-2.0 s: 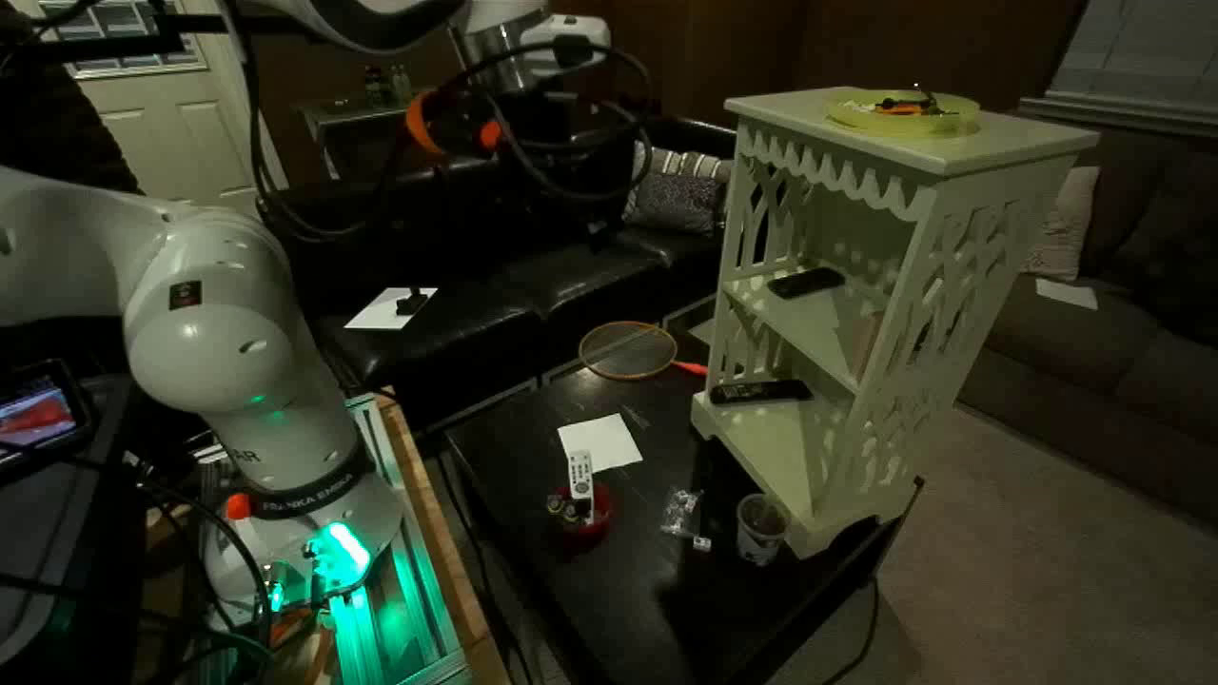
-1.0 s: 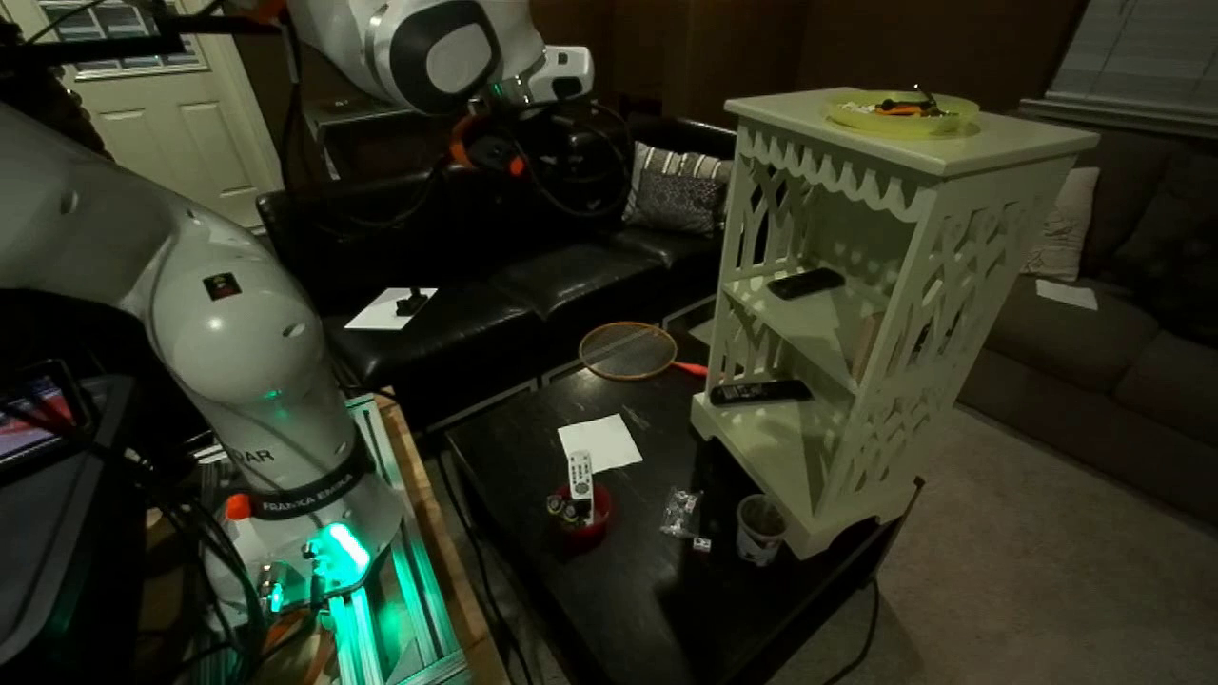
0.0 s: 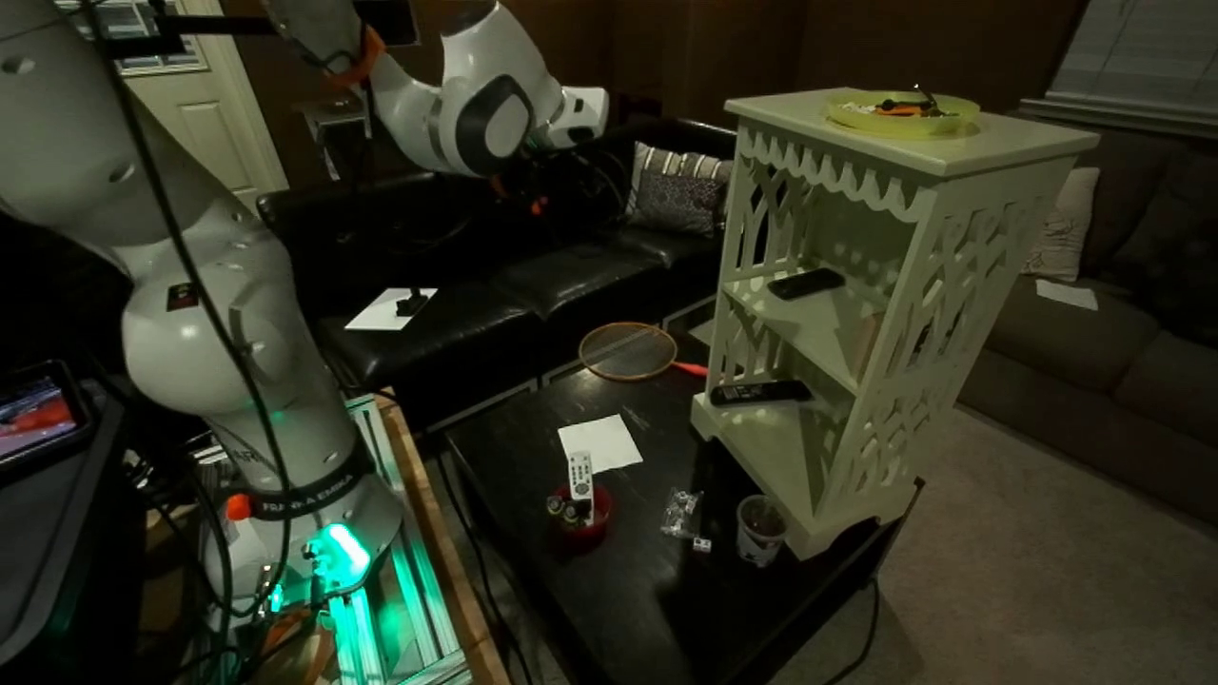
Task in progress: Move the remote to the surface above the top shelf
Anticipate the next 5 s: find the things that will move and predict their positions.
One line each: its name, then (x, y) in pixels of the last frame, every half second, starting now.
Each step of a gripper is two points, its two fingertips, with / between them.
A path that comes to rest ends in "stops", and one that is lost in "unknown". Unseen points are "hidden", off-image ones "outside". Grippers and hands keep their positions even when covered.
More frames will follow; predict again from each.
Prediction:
gripper: (625, 221)/(597, 198) (718, 219)/(684, 198) (718, 222)/(685, 200) (683, 240)/(655, 215) (671, 237)/(642, 216) (666, 263)/(641, 242) (667, 263)/(642, 243) (697, 257)/(669, 241) (715, 275)/(680, 263) (769, 305)/(738, 288) (769, 296)/(746, 274)

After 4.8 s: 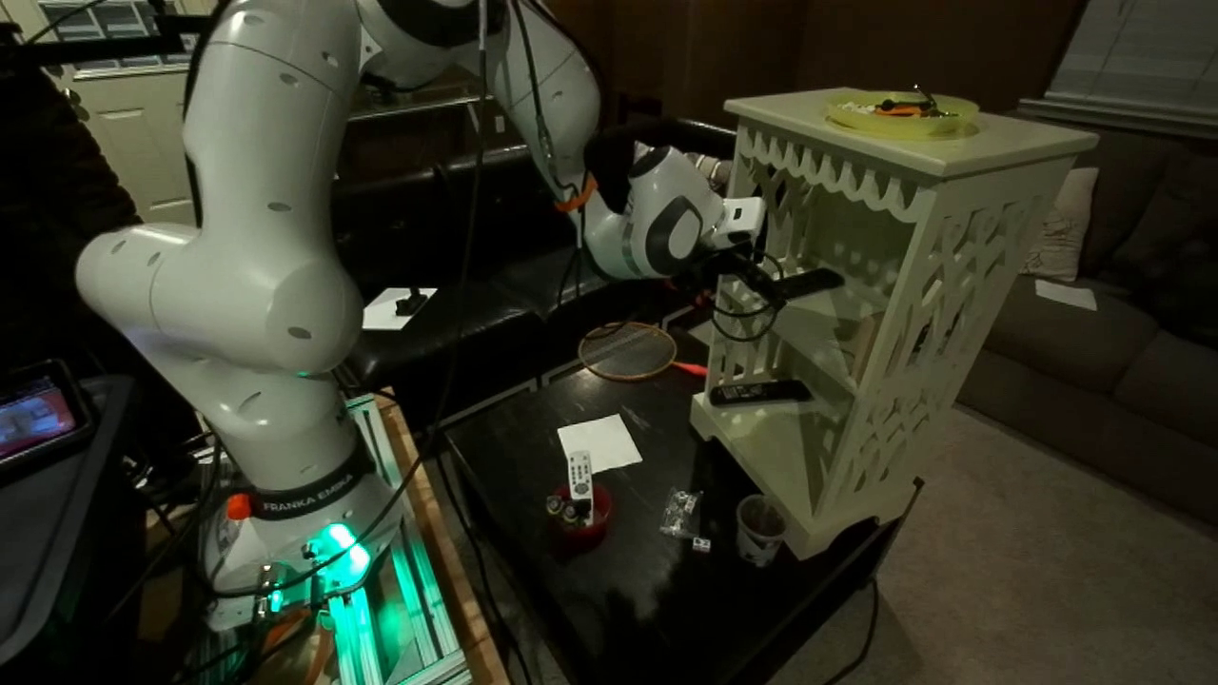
gripper: (781, 303)/(755, 283) (768, 294)/(745, 272) (742, 288)/(717, 269) (750, 291)/(724, 273) (767, 281)/(741, 258) (794, 311)/(767, 283) (797, 288)/(769, 265) (783, 289)/(755, 270) (784, 312)/(756, 292) (792, 309)/(763, 290) (792, 310)/(767, 291)

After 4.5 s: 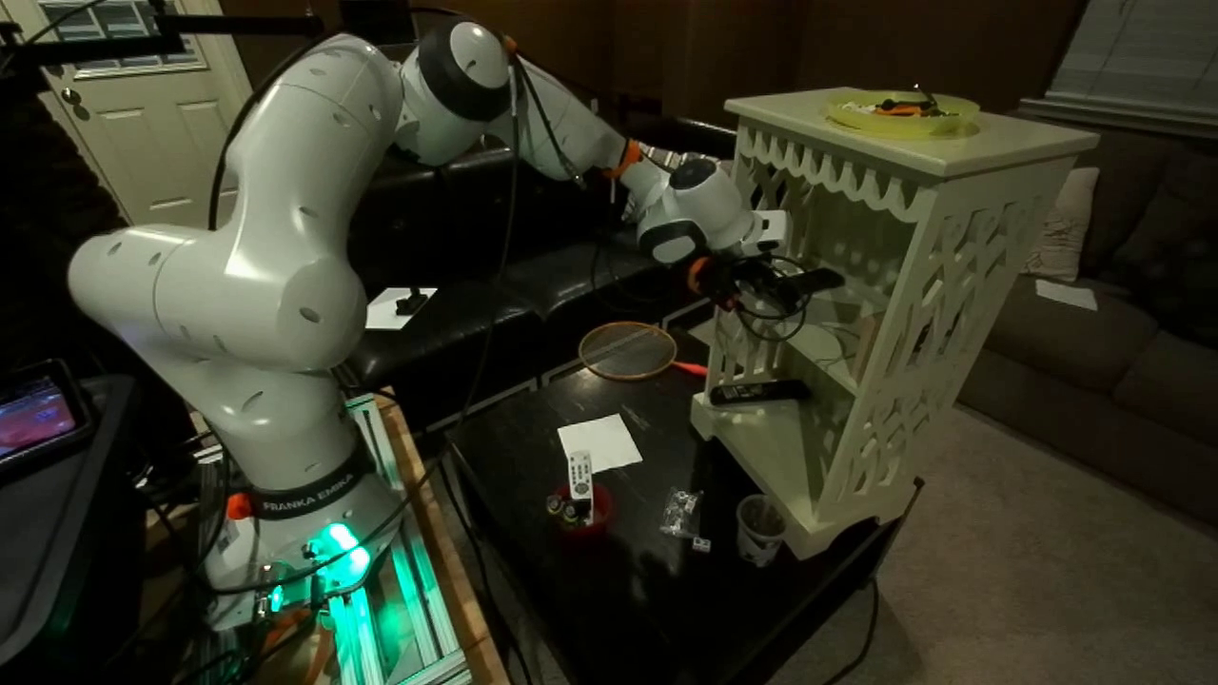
gripper: (792, 308)/(763, 290) (791, 310)/(767, 292) (787, 310)/(777, 301) (779, 314)/(779, 314) (761, 319)/(760, 318) (755, 311)/(755, 311) (773, 288)/(761, 277) (784, 296)/(758, 277) (787, 293)/(753, 270) (792, 307)/(757, 285) (822, 321)/(786, 298)

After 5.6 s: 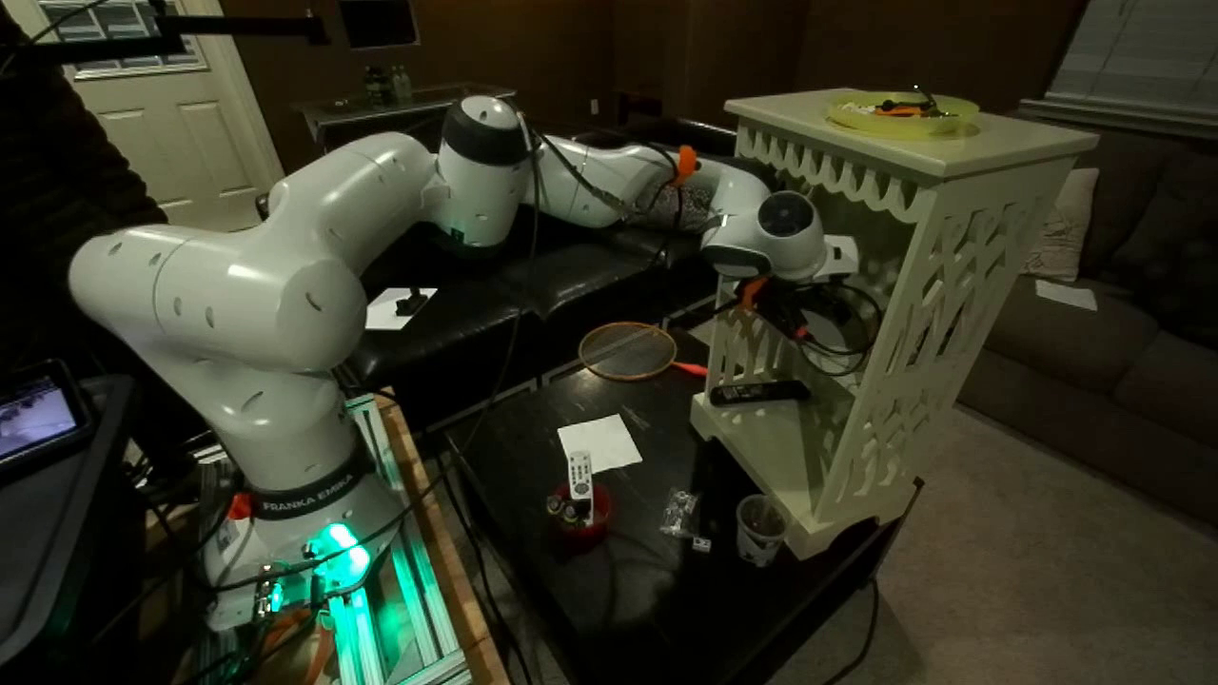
black remote: hidden hidden hidden hidden hidden (694, 296) (703, 232) (711, 168) (726, 115) (757, 88) (777, 69)
gripper: (827, 315)/(793, 290) (819, 307)/(795, 289) (820, 320)/(796, 301) (788, 332)/(763, 309) (727, 310)/(700, 285) (667, 290)/(638, 267) (659, 253)/(629, 235) (688, 189)/(658, 173) (689, 128)/(658, 109) (742, 71)/(711, 47) (781, 60)/(750, 40)

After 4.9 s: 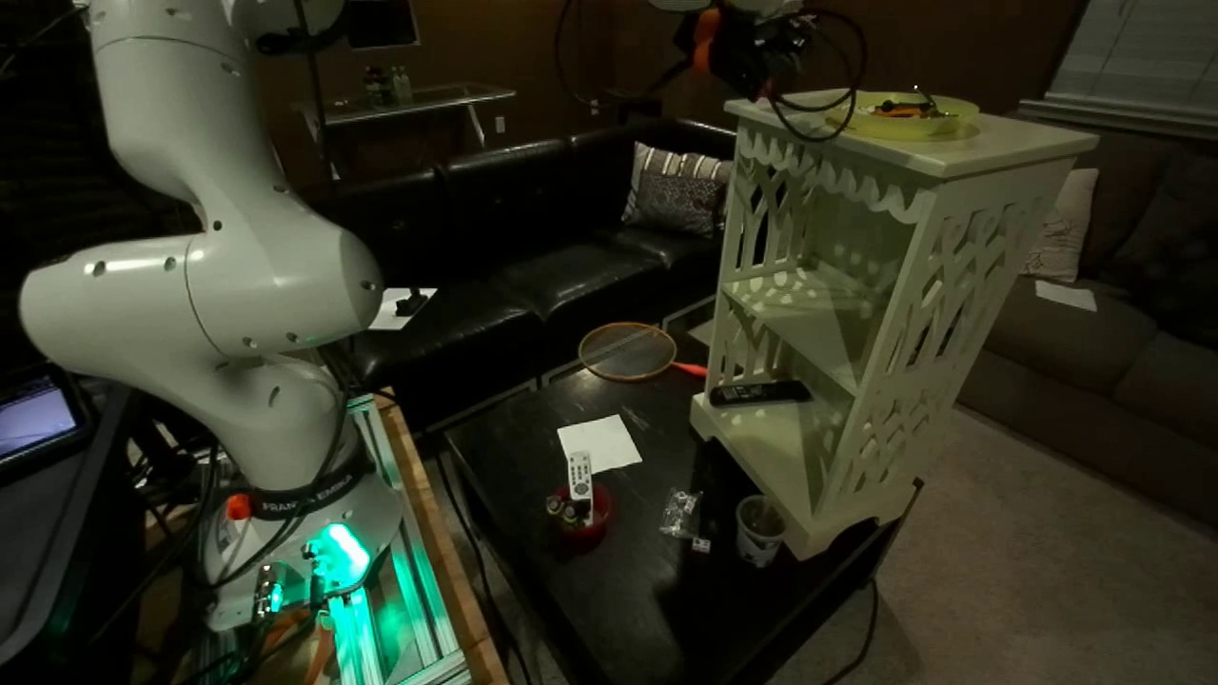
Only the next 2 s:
gripper: (781, 59)/(750, 37) (763, 79)/(734, 61) (773, 85)/(745, 67) (783, 101)/(757, 82) (793, 106)/(766, 82)

